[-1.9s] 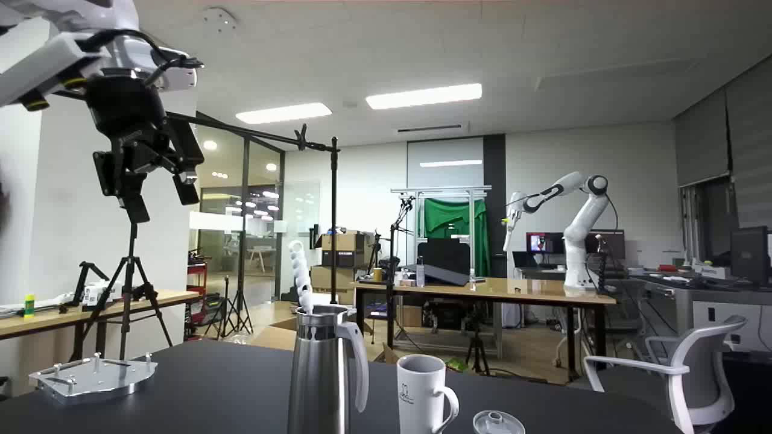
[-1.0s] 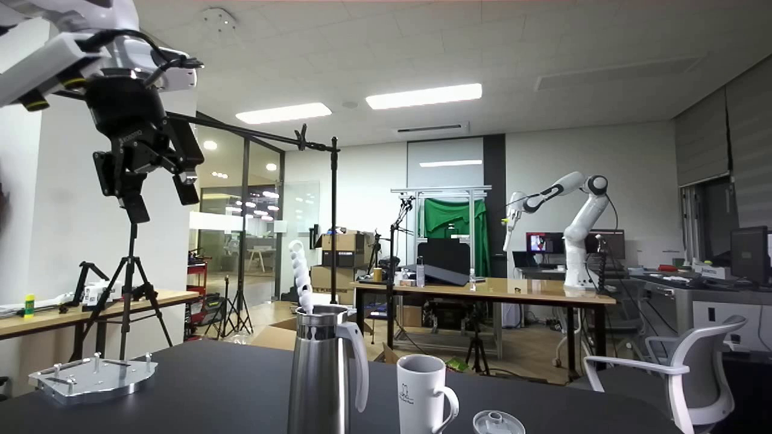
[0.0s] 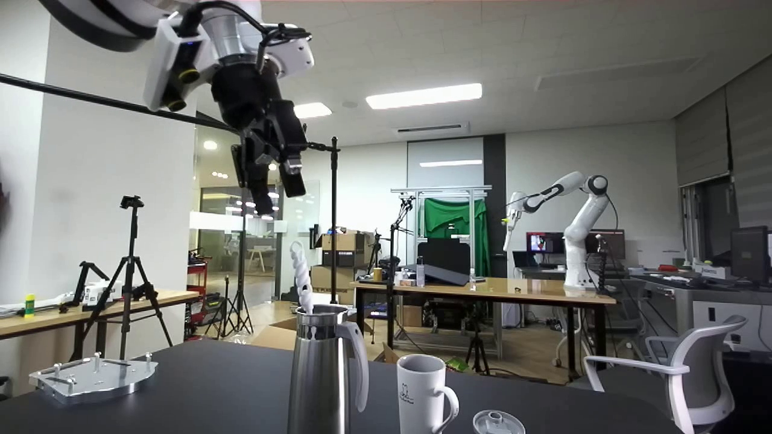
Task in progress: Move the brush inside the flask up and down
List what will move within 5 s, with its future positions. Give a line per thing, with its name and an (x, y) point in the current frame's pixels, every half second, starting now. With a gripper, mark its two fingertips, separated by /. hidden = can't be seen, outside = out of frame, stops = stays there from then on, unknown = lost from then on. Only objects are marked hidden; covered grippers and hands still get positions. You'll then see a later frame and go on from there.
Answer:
white bottle brush: (310, 335) (310, 335) (310, 335) (310, 335) (310, 329) (305, 298) (310, 284) (320, 311) (325, 331) stops
gripper: (296, 196)/(267, 213) (312, 215)/(295, 220) (305, 250)/(289, 252) (311, 277)/(299, 277) (305, 275)/(302, 275) (303, 231)/(300, 232) (311, 201)/(306, 202) (322, 257)/(316, 257) (306, 239)/(300, 240) (304, 198)/(299, 200) (315, 257)/(311, 257)

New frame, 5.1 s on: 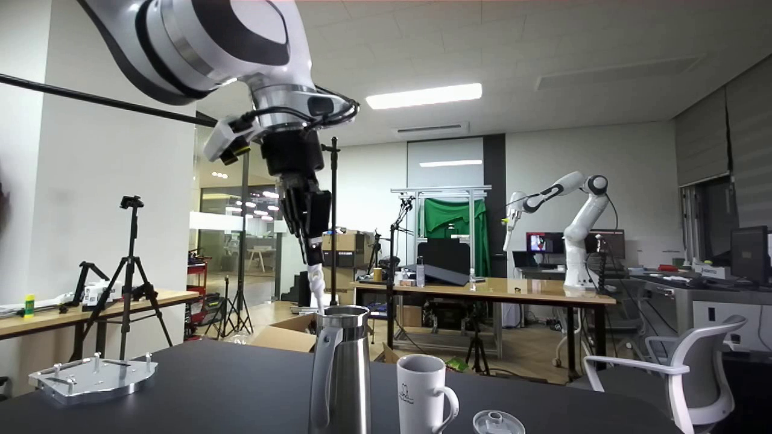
white bottle brush: (329, 329) (337, 306) (338, 314) (335, 323) (321, 306) (315, 298) (317, 313) (320, 332) (326, 303) (334, 289) (343, 292)
steel flask with grey handle: (339, 373) (339, 373) (337, 373) (331, 373) (315, 374) (309, 375) (314, 375) (320, 376) (334, 373) (343, 372) (350, 373)
gripper: (316, 263)/(312, 262) (334, 242)/(329, 240) (341, 203)/(336, 202) (353, 278)/(347, 274) (354, 261)/(347, 260) (331, 212)/(324, 213) (343, 261)/(335, 262) (324, 273)/(317, 275) (308, 241)/(301, 242) (313, 210)/(307, 212) (336, 217)/(329, 218)

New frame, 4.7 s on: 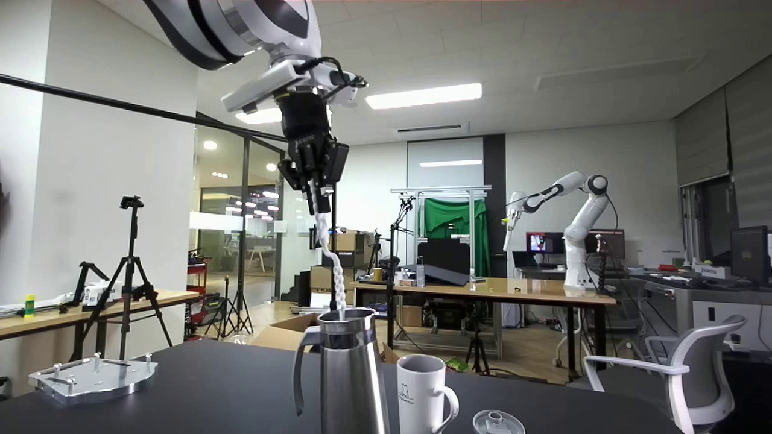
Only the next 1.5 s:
white bottle brush: (338, 287) (347, 297) (351, 312) (353, 330)
gripper: (324, 213)/(318, 214) (342, 224)/(335, 225) (345, 254)/(339, 255) (352, 274)/(345, 274)

